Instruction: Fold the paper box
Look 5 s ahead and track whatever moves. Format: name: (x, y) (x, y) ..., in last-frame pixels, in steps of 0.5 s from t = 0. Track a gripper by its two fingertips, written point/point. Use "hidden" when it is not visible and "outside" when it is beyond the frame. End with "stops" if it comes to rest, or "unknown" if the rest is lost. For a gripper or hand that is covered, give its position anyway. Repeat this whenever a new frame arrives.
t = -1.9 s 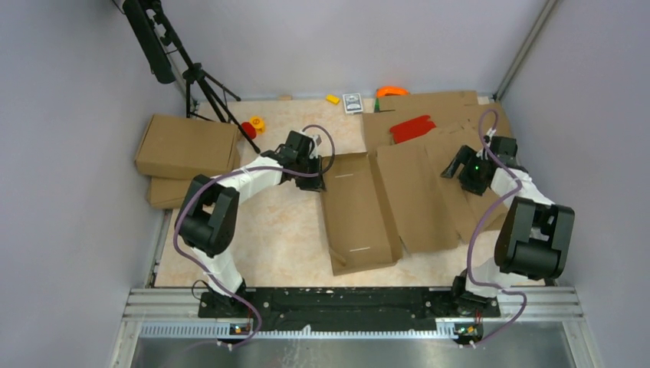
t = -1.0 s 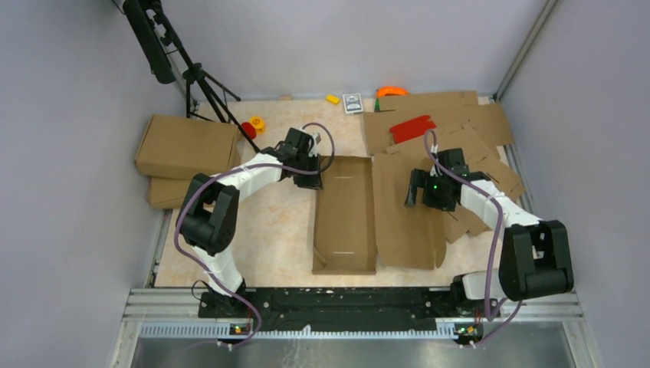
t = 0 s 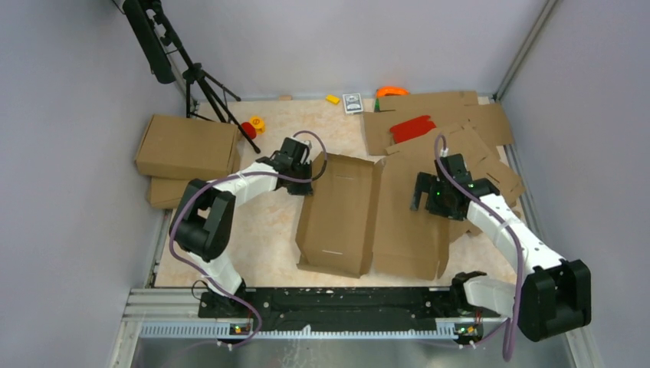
brown cardboard box blank: (375, 217) (367, 215) (370, 208) (370, 208) stops
robot's left gripper: (312, 194)/(312, 194) (300, 196)/(300, 196) (292, 196)/(292, 196) stops
robot's right gripper: (413, 208)/(442, 214) (409, 213)/(438, 218) (422, 194)/(453, 201) (374, 242)/(398, 248) (359, 251)/(382, 261) (350, 237)/(364, 244) (353, 238)/(364, 243) (353, 236)/(370, 241) (358, 237)/(367, 237) (368, 232)/(369, 231) (370, 231)/(371, 231)

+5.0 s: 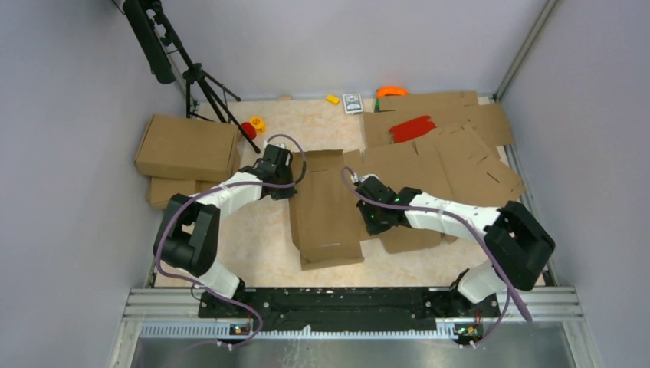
brown cardboard box blank: (372, 203) (370, 206) (371, 208) (376, 210) (377, 210) (377, 210) (376, 211) (374, 219) (374, 223) (378, 223) (381, 224)
robot's left gripper: (293, 195)/(293, 195) (294, 195)/(294, 195) (296, 195)/(296, 195) (298, 197)/(298, 197) (299, 196)/(299, 196) (299, 196)/(299, 196) (299, 196)/(299, 196) (301, 197)/(301, 197) (305, 198)/(305, 198) stops
robot's right gripper: (369, 229)/(372, 228) (370, 230)/(376, 227) (353, 232)/(353, 232) (351, 227)/(360, 220) (370, 161)/(385, 159) (361, 153)/(373, 151) (361, 161)/(366, 160) (364, 164)/(364, 164) (360, 167)/(360, 167) (358, 172)/(362, 170) (362, 175)/(374, 170)

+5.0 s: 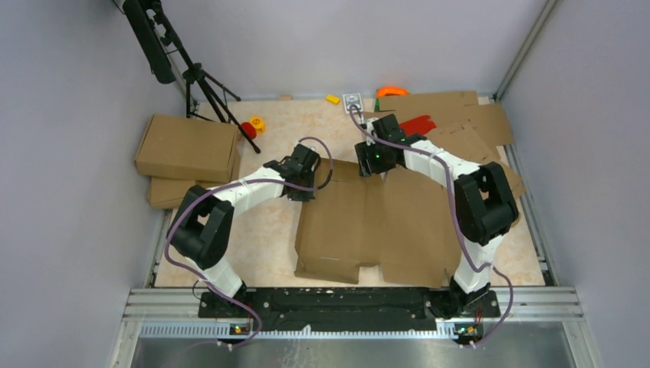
robot's right gripper: (362, 174)/(375, 170) (373, 170)/(392, 170) (377, 175)/(390, 174) (370, 172)/(373, 171) (362, 173)/(362, 173) (358, 174)/(358, 174) (359, 182)/(359, 182) (360, 185)/(360, 185) (358, 186)/(359, 185) (352, 187)/(355, 183) (359, 167)/(368, 159)

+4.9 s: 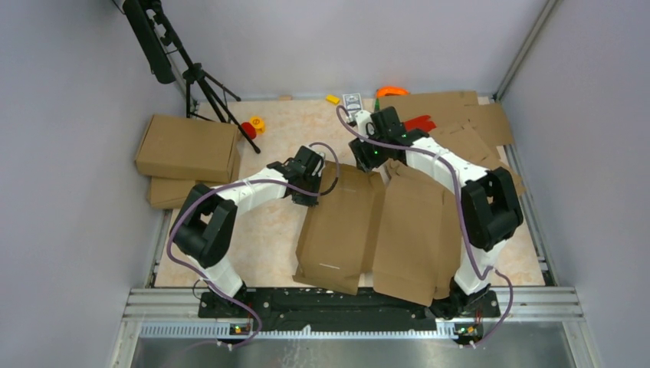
brown cardboard box blank: (381, 234) (380, 235) (376, 243) (376, 245) stops
robot's left gripper: (314, 205)/(314, 205) (314, 206)/(314, 206) (311, 208)/(311, 208) (311, 209)/(311, 209) (311, 209)/(311, 209) (311, 208)/(311, 208) (307, 197)/(317, 198) (295, 182)/(308, 180) (285, 204)/(295, 200) (287, 213)/(295, 211) (298, 210)/(298, 210)
robot's right gripper: (358, 167)/(368, 160) (360, 171)/(361, 170) (360, 174)/(360, 174) (358, 177)/(358, 177) (356, 181)/(356, 181) stops

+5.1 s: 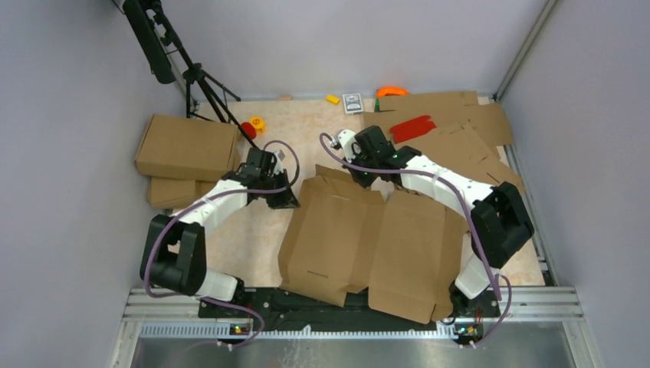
brown cardboard box blank: (373, 245) (377, 235) (379, 215) (380, 205) (383, 198) (387, 205) (389, 211) (385, 216) (378, 217) (367, 217) (359, 211)
robot's left gripper: (299, 205)/(299, 205) (302, 194)/(302, 194) (300, 177)/(300, 177) (298, 175)/(298, 175) (301, 158)/(301, 158) (310, 179)/(310, 179) (310, 178)/(310, 178) (311, 171)/(311, 171) (291, 186)/(291, 186) (286, 188)/(286, 188) (294, 188)/(294, 188)
robot's right gripper: (354, 180)/(354, 180) (357, 166)/(357, 166) (354, 143)/(354, 143) (347, 138)/(347, 138) (348, 117)/(348, 117) (349, 158)/(349, 158) (344, 166)/(363, 142) (404, 165)/(432, 165) (446, 184)/(472, 198) (428, 198)/(447, 208) (424, 193)/(424, 193)

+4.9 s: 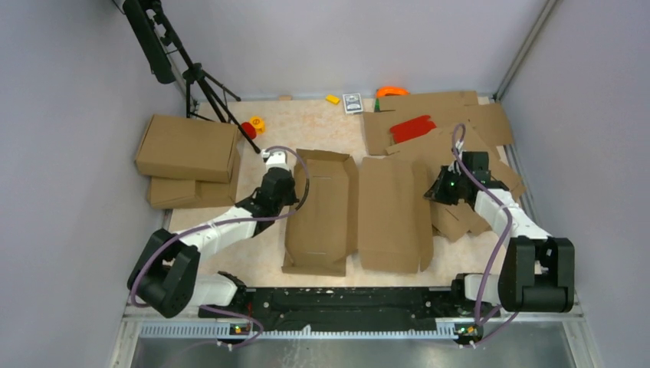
brown cardboard box blank: (359, 212) (359, 200) (353, 198) (357, 205) (355, 210) (356, 211) (356, 196) (351, 168) (353, 159) (357, 163) (359, 163)
robot's left gripper: (293, 189)/(293, 189) (299, 185)/(299, 185) (305, 165)/(305, 165) (278, 173)/(301, 166) (271, 217)/(291, 206) (288, 217)/(295, 212) (300, 199)/(300, 199) (295, 180)/(295, 180) (303, 158)/(303, 158) (311, 167)/(311, 167) (308, 156)/(308, 156)
robot's right gripper: (424, 196)/(424, 196) (416, 153)/(416, 153) (387, 135)/(387, 135) (392, 136)/(392, 136) (407, 156)/(407, 156) (405, 157)/(405, 157) (385, 144)/(385, 144) (382, 133)/(382, 133) (383, 140)/(383, 140) (400, 161)/(400, 161) (399, 190)/(399, 190)

